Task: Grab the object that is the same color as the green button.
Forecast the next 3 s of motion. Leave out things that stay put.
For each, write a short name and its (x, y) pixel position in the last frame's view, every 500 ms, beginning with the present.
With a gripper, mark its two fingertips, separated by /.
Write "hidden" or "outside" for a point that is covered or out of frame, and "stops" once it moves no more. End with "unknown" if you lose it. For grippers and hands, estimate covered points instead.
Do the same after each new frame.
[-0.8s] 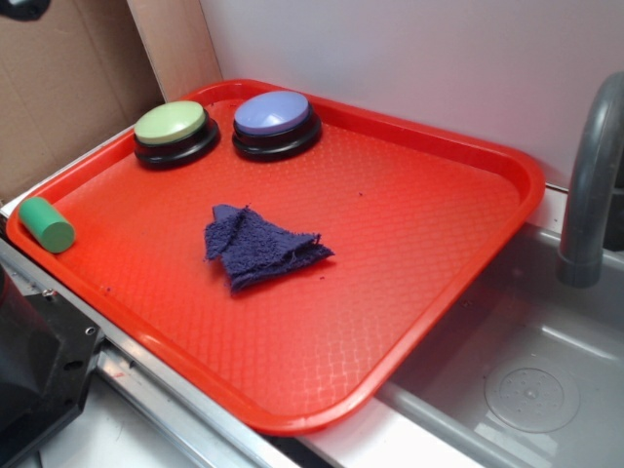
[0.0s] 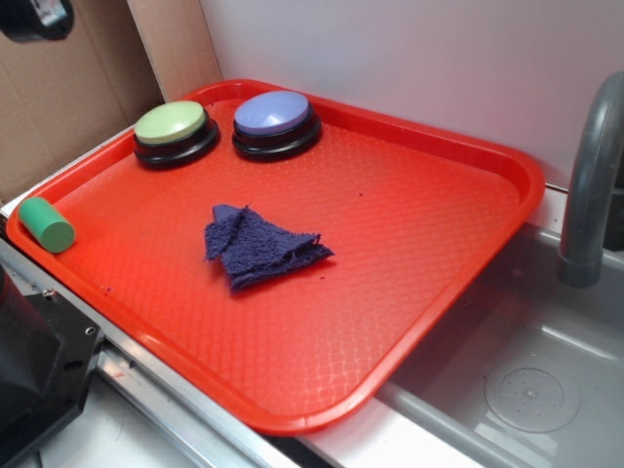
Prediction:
green cylinder: (47, 224) (47, 224) (47, 224) (47, 224) (53, 220) (60, 215) (66, 202)
robot's right gripper: outside/(54, 40) outside/(65, 85) outside/(76, 127) (16, 202)/(84, 173) (27, 230)/(93, 205) (45, 227)/(95, 207) (51, 222)/(97, 205)

